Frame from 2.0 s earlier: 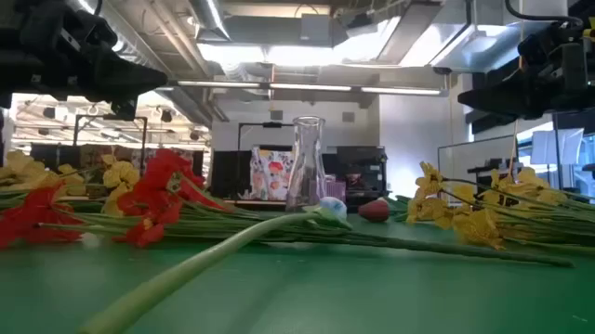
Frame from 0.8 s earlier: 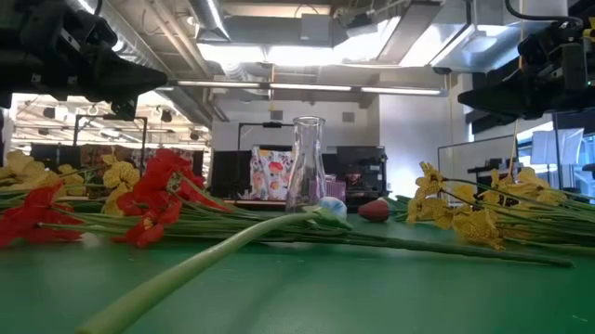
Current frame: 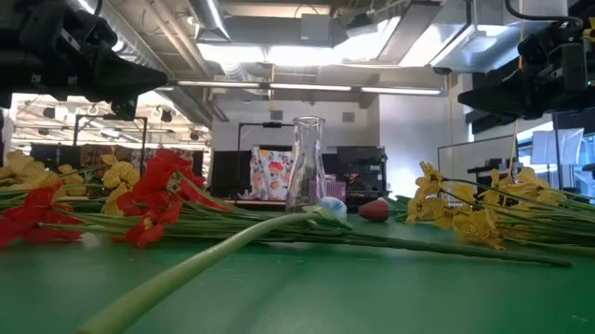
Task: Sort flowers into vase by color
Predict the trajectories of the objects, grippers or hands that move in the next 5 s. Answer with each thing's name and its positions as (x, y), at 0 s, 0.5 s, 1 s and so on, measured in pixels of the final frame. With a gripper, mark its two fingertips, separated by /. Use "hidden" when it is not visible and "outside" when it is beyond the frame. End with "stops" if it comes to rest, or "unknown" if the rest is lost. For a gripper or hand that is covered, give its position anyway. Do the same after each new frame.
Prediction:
robot's left gripper: (165, 78)/(165, 78) (165, 78)/(165, 78) (165, 78)/(165, 78) (165, 78)/(165, 78) (165, 78)/(165, 78) (165, 78)/(165, 78) (167, 74)/(167, 74) (172, 92)/(172, 92) (168, 120)/(169, 117) (163, 99)/(166, 90) (164, 120)/(171, 118)

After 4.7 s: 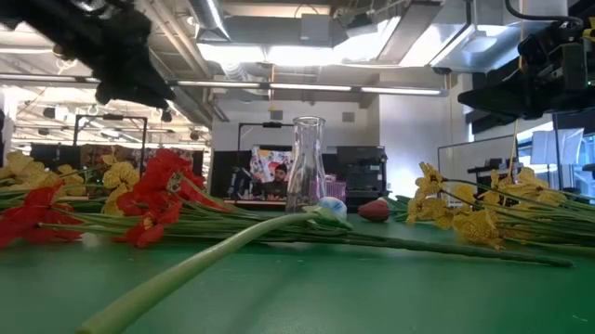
red flower bunch: (169, 189) (169, 189) (169, 189) (169, 189) (169, 189) (167, 182) (239, 74) (292, 63) (324, 69) (324, 86) (323, 89)
robot's left gripper: (168, 107)/(173, 99) (149, 140)/(156, 139) (127, 166)/(136, 167) (88, 203)/(96, 206) (104, 205)/(111, 209) (120, 202)/(120, 202) (235, 89)/(235, 89) (307, 30)/(308, 29) (328, 80)/(328, 79) (324, 99)/(324, 98) (322, 94)/(323, 94)

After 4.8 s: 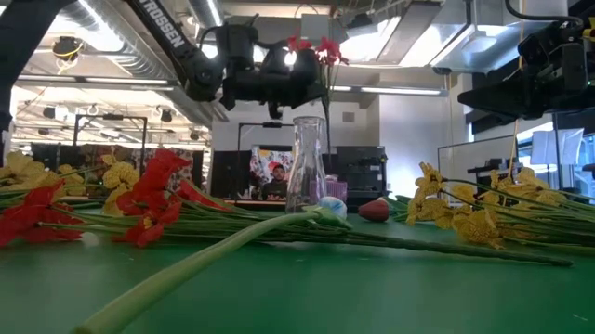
red flower bunch: (324, 83) (322, 97) (321, 110) (314, 120) (287, 118) (283, 124) (291, 126) (300, 126) stops
purple ribbed vase: (329, 193) (323, 193) (318, 193) (308, 193) (283, 193) (268, 194) stops
robot's left gripper: (324, 91)/(324, 91) (325, 111)/(325, 111) (324, 123)/(325, 123) (316, 127)/(317, 126) (288, 129)/(288, 128) (280, 134)/(283, 132) (277, 142)/(284, 140) (264, 135)/(276, 130) (213, 140)/(228, 139) (165, 165)/(184, 167) (124, 173)/(145, 179)

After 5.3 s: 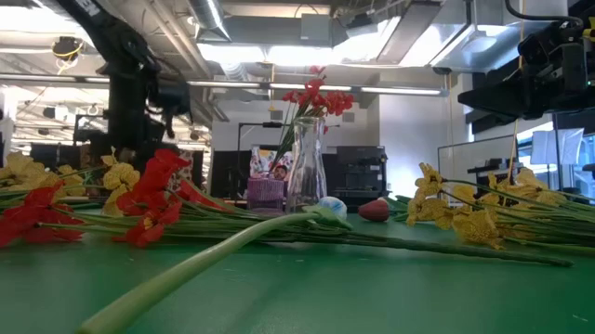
single red flower: hidden hidden hidden hidden hidden (216, 100) (237, 95) (259, 90) (277, 88) (283, 100) (289, 112)
blue tulip with long stem: (228, 247) (228, 247) (278, 249) (292, 250) stops
robot's left gripper: (113, 185)/(133, 190) (86, 206)/(105, 214) (108, 207)/(130, 206) (118, 207)/(135, 206) (136, 207)/(136, 207) (224, 103)/(224, 103) (265, 81)/(265, 81) (273, 97)/(273, 97) (272, 115)/(272, 115) (276, 126)/(282, 126) (257, 104)/(273, 101)

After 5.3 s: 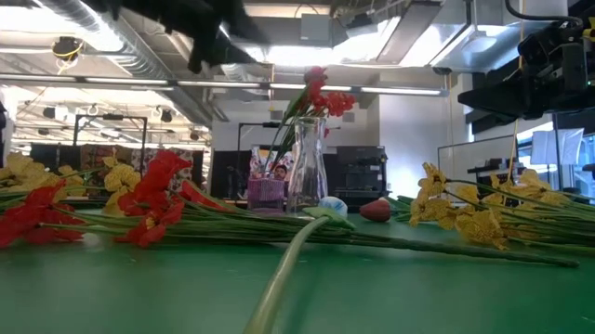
robot's left gripper: (257, 61)/(269, 45) (263, 32)/(269, 8) (259, 28)/(265, 3) (261, 48)/(269, 27) (279, 90)/(289, 73) (264, 69)/(275, 55) (266, 86)/(276, 78) (269, 95)/(279, 86) (268, 84)/(279, 74) (267, 78)/(276, 72) (267, 78)/(277, 72)
robot's right gripper: (460, 99)/(460, 99) (461, 95)/(461, 96) (452, 70)/(452, 70) (451, 100)/(451, 100) (451, 67)/(450, 72) (449, 94)/(451, 99) (438, 94)/(440, 98) (435, 129)/(440, 129) (445, 171)/(451, 170) (441, 208)/(448, 207) (444, 217)/(450, 216)

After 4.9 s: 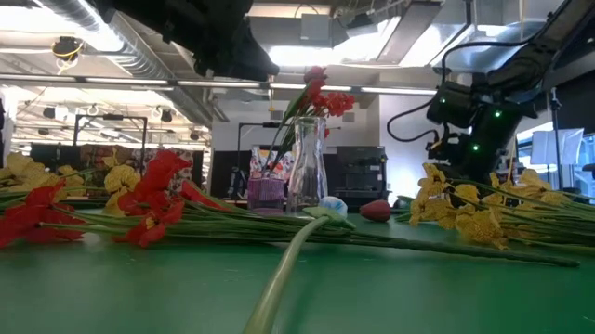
flower with leafy green stem: (443, 210) (443, 210) (447, 201) (440, 130) (439, 56) (422, 15) (384, 12) (342, 20) (307, 28) (302, 37) (297, 45)
robot's left gripper: (267, 78)/(277, 72) (267, 78)/(277, 71) (267, 78)/(277, 71) (268, 79)/(278, 70) (268, 79)/(278, 70) (268, 78)/(278, 68) (268, 79)/(279, 68) (267, 80)/(278, 69) (264, 86)/(275, 75) (264, 86)/(275, 75) (261, 91)/(272, 81)
robot's right gripper: (444, 217)/(450, 216) (449, 218)/(451, 218) (447, 209)/(447, 209) (428, 129)/(429, 129) (433, 50)/(433, 50) outside outside outside (308, 20)/(308, 20) (301, 32)/(300, 36) (295, 44)/(295, 59)

